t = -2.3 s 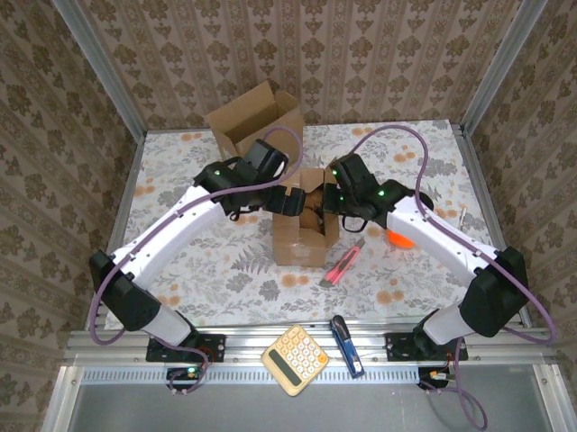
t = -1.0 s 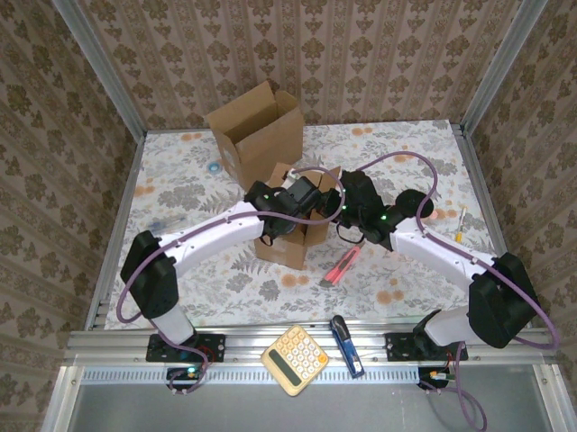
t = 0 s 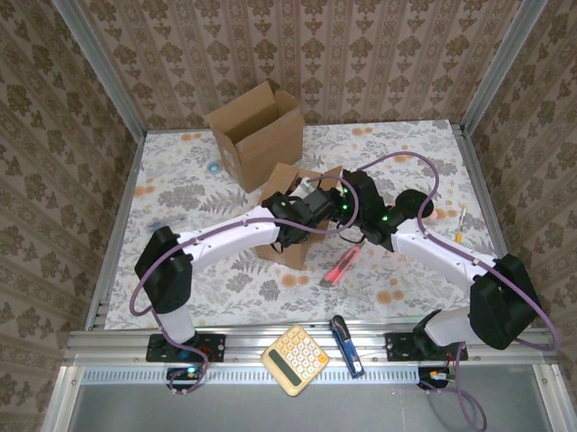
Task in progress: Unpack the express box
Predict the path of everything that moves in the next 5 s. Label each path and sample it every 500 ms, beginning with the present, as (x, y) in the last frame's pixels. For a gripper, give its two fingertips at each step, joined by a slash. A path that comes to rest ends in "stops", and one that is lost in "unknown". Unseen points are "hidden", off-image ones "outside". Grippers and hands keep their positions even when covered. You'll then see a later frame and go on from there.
taped cardboard express box: (296, 219) (293, 221) (289, 224) (287, 226) (287, 227) (288, 230) (288, 234) (290, 236) stops
robot's left gripper: (273, 200)/(275, 202) (271, 201)/(271, 202) (264, 206)/(264, 206) (260, 209)/(260, 209) (261, 208)/(261, 208) (269, 211)/(269, 211) (274, 215)/(274, 215) (277, 214)/(277, 214) (276, 212)/(276, 212) (273, 211)/(286, 218) (280, 196)/(298, 210)
robot's right gripper: (318, 201)/(318, 201) (319, 200)/(320, 200) (318, 202)/(319, 202) (317, 205)/(317, 205) (316, 205)/(319, 207) (319, 202)/(333, 209) (311, 190)/(331, 195) (311, 195)/(330, 198) (313, 197)/(334, 201) (321, 200)/(334, 202) (320, 201)/(332, 203)

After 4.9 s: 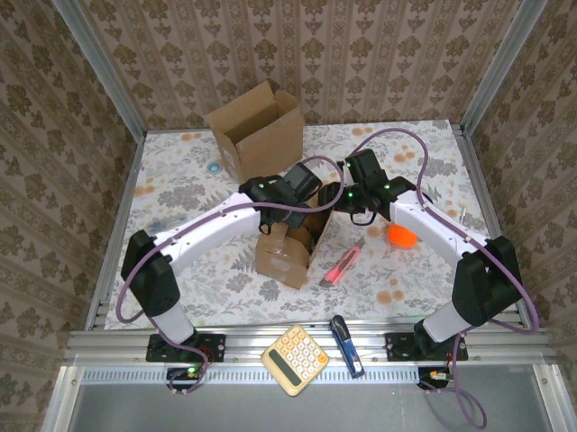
taped cardboard express box: (293, 235) (293, 236) (287, 235) (281, 234) (275, 233) (272, 241) (270, 249) (278, 250) (291, 247) stops
brown plush animal: (295, 235) (295, 235) (289, 233) (284, 231) (279, 229) (276, 236) (273, 243) (280, 243) (291, 241) stops
robot's left gripper: (277, 199)/(296, 211) (285, 191)/(298, 202) (294, 189)/(295, 189) (289, 188)/(289, 188) (273, 184)/(273, 185) (272, 180)/(272, 180) (268, 188)/(269, 188) (267, 190)/(267, 190) (275, 192)/(275, 192) stops
robot's right gripper: (321, 200)/(333, 202) (320, 201)/(332, 203) (318, 200)/(330, 202) (316, 196)/(325, 199) (312, 201)/(319, 203) (314, 204)/(327, 207) (310, 213)/(331, 217) (301, 206)/(331, 210) (298, 183)/(329, 187) (303, 208)/(337, 208) (307, 224)/(333, 222)

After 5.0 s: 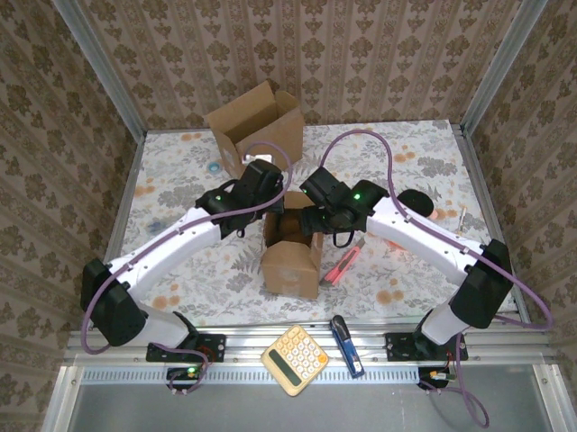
taped cardboard express box: (294, 243) (301, 242) (309, 237) (311, 235) (310, 235) (309, 235) (307, 234) (294, 226) (290, 222) (287, 219) (286, 219)
brown plush animal: (293, 238) (300, 236) (307, 233) (309, 232) (307, 233) (307, 233) (305, 232) (290, 227) (285, 223) (283, 221) (280, 220)
robot's left gripper: (272, 192)/(272, 192) (261, 189)/(276, 190) (285, 145)/(314, 161) (291, 187)/(310, 206) (284, 183)/(303, 208) (278, 189)/(292, 207) (279, 192)/(280, 193) (269, 186)/(269, 187) (261, 186)/(262, 187) stops
robot's right gripper: (308, 224)/(333, 222) (327, 215)/(327, 215) (327, 206)/(328, 206) (322, 205)/(323, 205) (321, 208)/(321, 208) (319, 208)/(320, 208) (318, 208)/(318, 208) (312, 206)/(333, 200) (317, 207)/(341, 190) (308, 210)/(308, 210) (286, 221)/(286, 221)

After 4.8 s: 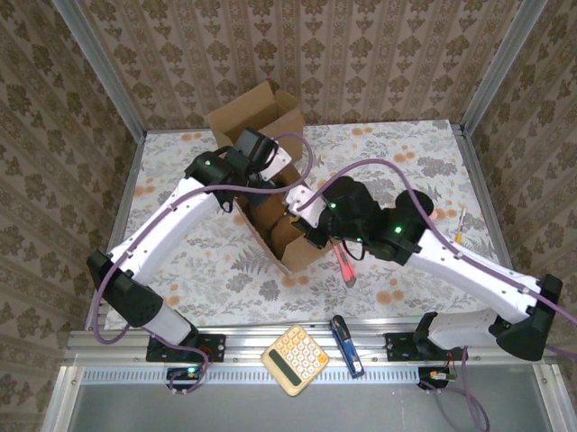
taped cardboard express box: (286, 219) (286, 220) (285, 220) (285, 219) (283, 219) (279, 219) (275, 219) (271, 220) (269, 221) (267, 222) (261, 226)
robot's left gripper: (260, 182)/(261, 183) (261, 184)/(262, 184) (263, 185)/(263, 185) (262, 185)/(262, 185) (260, 182)/(260, 183) (253, 181)/(254, 182) (249, 182)/(250, 182) (242, 191)/(243, 192) (239, 191)/(239, 192) (235, 191)/(236, 191) (225, 198)/(225, 199)
robot's right gripper: (293, 216)/(293, 216) (280, 222)/(280, 222) (278, 222)/(278, 222) (281, 219)/(281, 219) (270, 229)/(286, 212) (266, 229)/(282, 213) (273, 222)/(273, 222) (272, 223)/(272, 223) (273, 215)/(273, 215) (277, 210)/(277, 210) (285, 201)/(285, 201)

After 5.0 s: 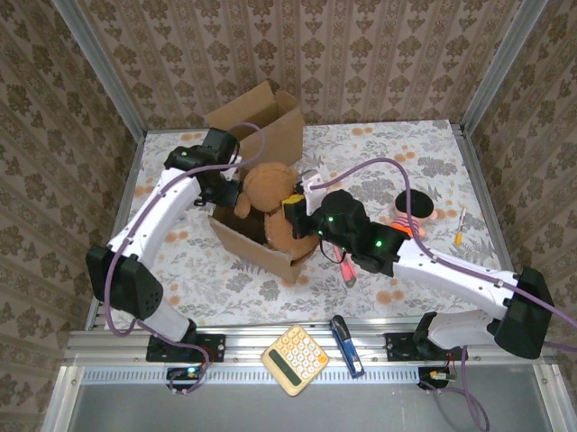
taped cardboard express box: (261, 226) (252, 222) (256, 216) (259, 210) (268, 200) (273, 195) stops
brown plush animal: (279, 210) (289, 190) (323, 192) (356, 194) (371, 193) (372, 180) (373, 168) (374, 170) (375, 175) stops
robot's left gripper: (224, 198)/(225, 199) (211, 199)/(212, 200) (203, 200)/(204, 200) (214, 194)/(214, 194) (227, 187)/(235, 185) (222, 173)/(252, 166) (216, 159)/(250, 160) (207, 163)/(242, 167) (201, 171)/(236, 176) (188, 175)/(223, 176) (161, 182)/(197, 177)
robot's right gripper: (285, 200)/(285, 200) (301, 182)/(301, 182) (352, 165)/(352, 165) (380, 183)/(380, 183) (378, 185)/(378, 185) (385, 165)/(385, 165) (380, 148)/(380, 148) (380, 151)/(380, 151) (381, 157)/(384, 157) (372, 150)/(402, 156) (392, 139)/(426, 145)

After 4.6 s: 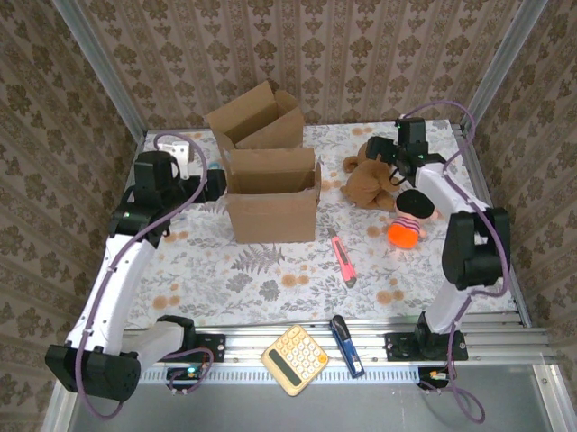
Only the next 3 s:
robot's left gripper: (184, 175)/(219, 175) (159, 189)/(195, 184) (166, 219)/(198, 215) (168, 205)/(199, 204) (173, 205)/(203, 205) stops
robot's right gripper: (375, 145)/(405, 152) (396, 143)/(431, 148) (396, 178)/(433, 175) (405, 187)/(443, 186) (394, 227)/(427, 226) (387, 197)/(418, 197) (386, 195)/(417, 194)

